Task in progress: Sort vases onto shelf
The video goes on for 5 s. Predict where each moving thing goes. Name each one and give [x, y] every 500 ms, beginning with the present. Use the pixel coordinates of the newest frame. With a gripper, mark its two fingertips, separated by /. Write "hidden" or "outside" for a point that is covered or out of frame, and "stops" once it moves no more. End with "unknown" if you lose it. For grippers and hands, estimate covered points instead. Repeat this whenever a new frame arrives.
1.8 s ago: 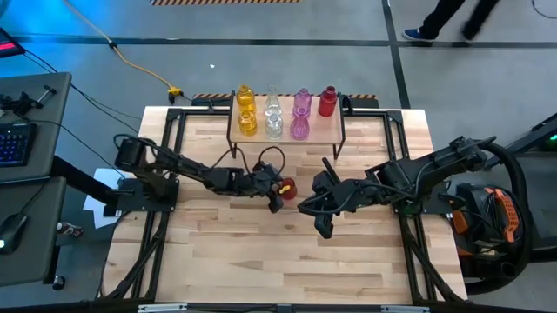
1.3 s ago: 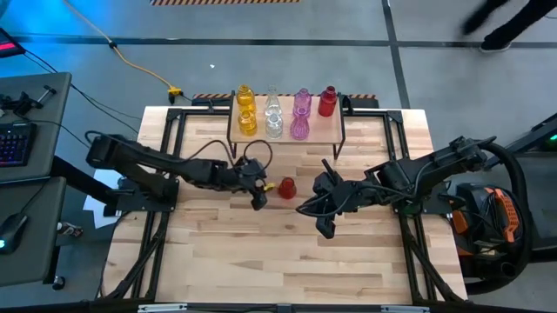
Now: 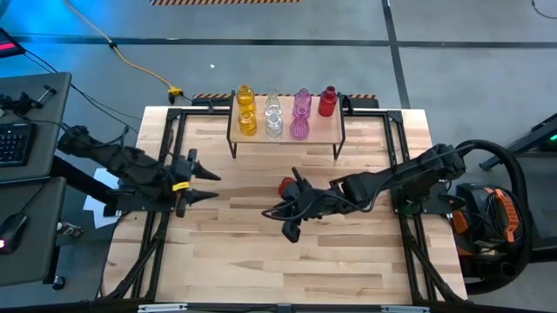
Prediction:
robot's left gripper: [222, 179]/[220, 194] [210, 186]/[205, 199] [213, 194]/[209, 206] stops
robot's right gripper: [272, 214]/[273, 210] [270, 206]/[272, 202] [269, 197]/[271, 194] [269, 197]/[271, 194] [284, 195]/[286, 191] [292, 183]/[295, 180] [314, 163]/[318, 160] [317, 175]/[320, 173] [309, 188]/[319, 180] [298, 199]/[308, 187] [288, 197]/[297, 185]

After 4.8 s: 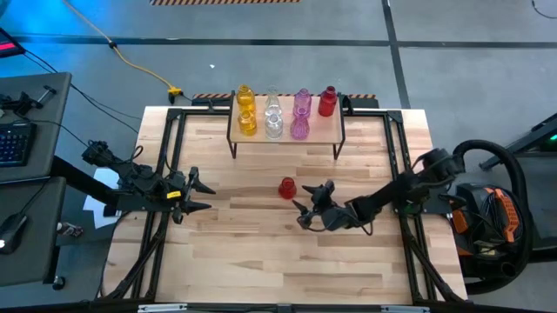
round red glass vase: [287, 188] [287, 188] [287, 188] [287, 187] [294, 179] [306, 167] [319, 151] [325, 138] [331, 127] stops
robot's right gripper: [293, 199]/[302, 187] [284, 194]/[293, 182] [280, 189]/[289, 178] [281, 184]/[285, 180] [283, 184]/[286, 179] [292, 173]/[296, 169] [312, 147]/[317, 143] [319, 134]/[325, 131] [327, 117]/[333, 113] [324, 119]/[329, 116] [328, 122]/[333, 119]

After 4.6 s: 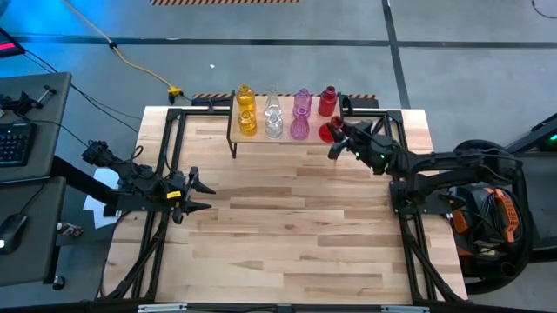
robot's right gripper: [328, 122]/[332, 119] [327, 122]/[332, 119] [324, 122]/[328, 118] [323, 122]/[328, 118] [322, 122]/[328, 116] [321, 120]/[328, 113] [321, 121]/[329, 113] [320, 117]/[329, 110] [335, 119]/[342, 110] [351, 148]/[354, 138] [352, 165]/[353, 154]

